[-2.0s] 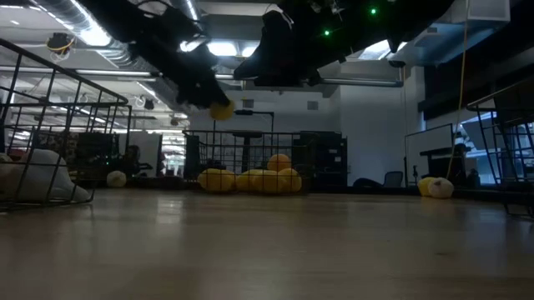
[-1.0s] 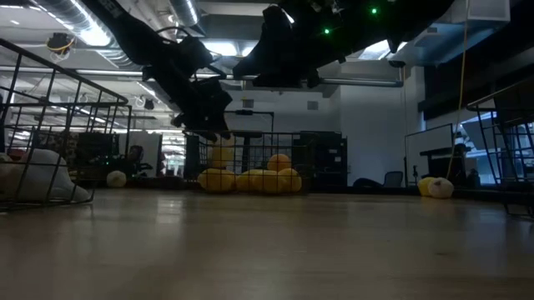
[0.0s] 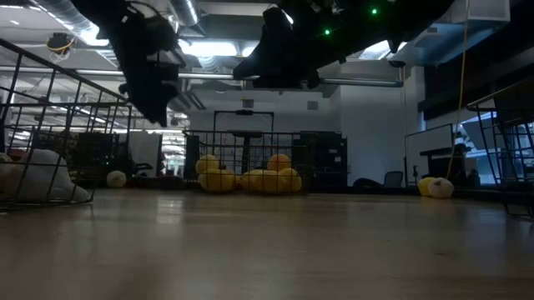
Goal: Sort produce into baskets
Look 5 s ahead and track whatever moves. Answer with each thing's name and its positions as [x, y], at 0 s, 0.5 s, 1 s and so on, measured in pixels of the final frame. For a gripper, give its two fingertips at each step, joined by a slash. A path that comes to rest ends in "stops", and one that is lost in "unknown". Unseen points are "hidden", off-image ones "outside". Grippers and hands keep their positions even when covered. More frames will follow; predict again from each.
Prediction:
black wire basket: [48, 137] [48, 137] [48, 137] [50, 137] [54, 137] [58, 137] [60, 137] [60, 137] [56, 137] stops
robot's left gripper: [156, 121]/[166, 125] [154, 151]/[162, 155] [157, 161]/[162, 168] [161, 168]/[166, 177] [163, 171]/[166, 181] [159, 171]/[162, 181] [157, 174]/[160, 184] [157, 176]/[159, 181] [156, 177]/[156, 177] [144, 175]/[144, 175] [143, 173]/[148, 177]

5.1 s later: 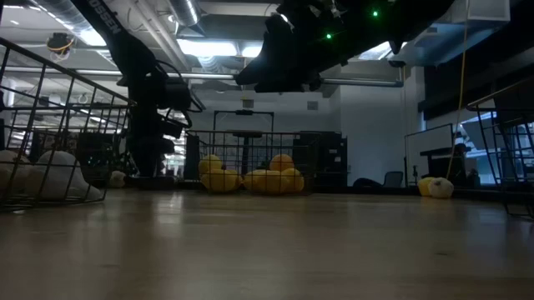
long dark eggplant: [152, 182] [152, 182] [153, 171] [156, 153] [169, 108] [200, 74] [210, 67] [220, 61] [226, 62] [263, 45] [363, 27]
robot's left gripper: [144, 172]/[149, 177] [145, 178]/[152, 183] [150, 181]/[154, 183] [153, 151]/[157, 153] [163, 109]/[166, 109] [202, 73]/[203, 70] [221, 58]/[220, 53] [224, 58]/[223, 53] [225, 61]/[224, 53] [218, 81]/[216, 75] [218, 80]/[218, 74]
robot's right gripper: [238, 81]/[256, 90] [238, 82]/[256, 91] [239, 83]/[256, 91] [239, 83]/[256, 91] [237, 81]/[253, 90] [233, 71]/[250, 84] [229, 40]/[242, 60] [230, 22]/[236, 37] [231, 32]/[234, 39] [260, 8]/[261, 17] outside

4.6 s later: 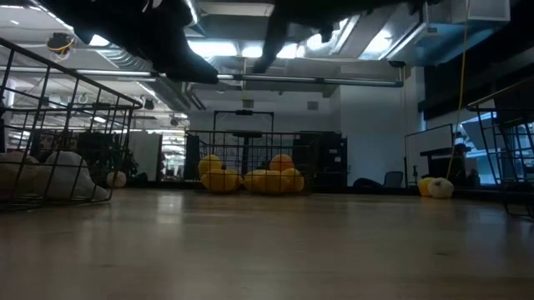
long dark eggplant: [272, 40] [386, 24] [455, 15] hidden hidden hidden hidden hidden hidden hidden hidden
robot's left gripper: [218, 81]/[216, 75] [218, 80]/[218, 74] [221, 76]/[221, 69] [221, 83]/[222, 77] [221, 83]/[222, 75] [221, 83]/[222, 75] [220, 85]/[222, 79] [190, 106]/[195, 108] [146, 128]/[152, 133] [131, 151]/[136, 158] [128, 149]/[133, 157]
robot's right gripper: [270, 3]/[271, 13] outside outside/[475, 9] outside outside outside [434, 40]/[438, 63] [336, 84]/[343, 90] [322, 111]/[329, 113] [323, 116]/[328, 117] [318, 118]/[325, 118]

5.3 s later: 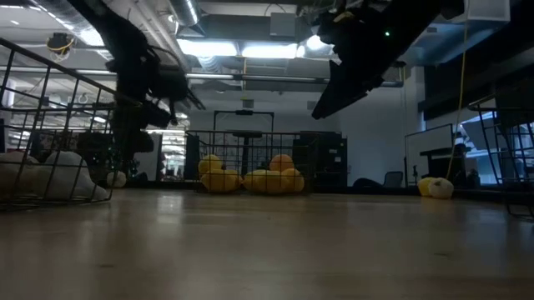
white garlic bulb: [116, 179] [116, 179] [116, 179] [119, 179] [136, 176] [152, 172] [162, 181] stops
robot's left gripper: [124, 152]/[127, 161] [116, 163]/[118, 173] [121, 164]/[122, 174] [118, 166]/[117, 177] [114, 170]/[113, 179] [115, 179]/[114, 187] [120, 172]/[119, 178] [151, 161]/[154, 162] [158, 171]/[168, 171] [158, 172]/[169, 172] [158, 164]/[167, 164]

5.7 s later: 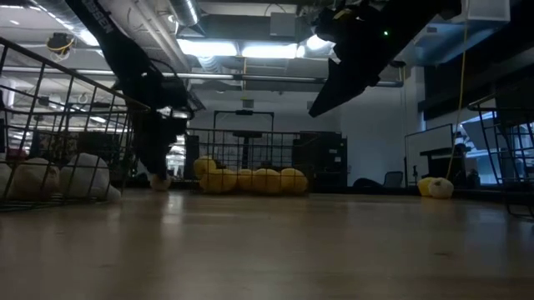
white garlic bulb: [160, 181] [164, 181] [168, 182] [172, 182] [172, 182] [175, 182] [175, 182] [174, 183] [175, 183] [177, 183] [173, 175]
robot's left gripper: [158, 176]/[164, 178] [159, 186]/[164, 188] [161, 186]/[163, 187] [157, 177]/[161, 179] [171, 155]/[175, 156] [171, 166]/[174, 165] [174, 170]/[179, 169] [168, 177]/[172, 177] [170, 178]/[174, 178] [173, 183]/[177, 184] [169, 181]/[171, 181]

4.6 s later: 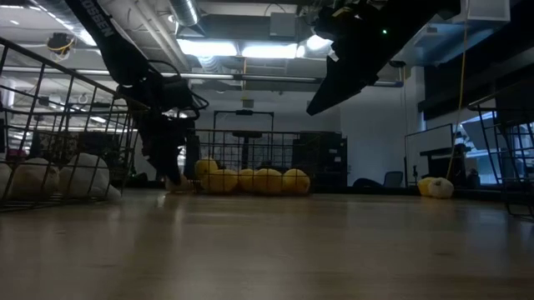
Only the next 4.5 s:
white garlic bulb: [178, 183] [172, 173] [165, 120] [130, 78] [94, 35] [69, 74] [44, 112] [18, 151] [16, 176] [13, 183]
robot's left gripper: [173, 183]/[177, 184] [168, 173]/[171, 174] [163, 125]/[167, 124] [148, 83]/[149, 74] [97, 47]/[89, 25] [46, 65]/[35, 42] [11, 103]/outside [14, 150]/outside [8, 179]/outside [4, 180]/outside
robot's right gripper: [308, 112]/[314, 112] [308, 112]/[314, 112] [308, 112]/[315, 113] [307, 111]/[315, 112] [310, 114]/[319, 118] [310, 114]/[319, 119] [310, 113]/[319, 119] [314, 117]/[323, 121] stops

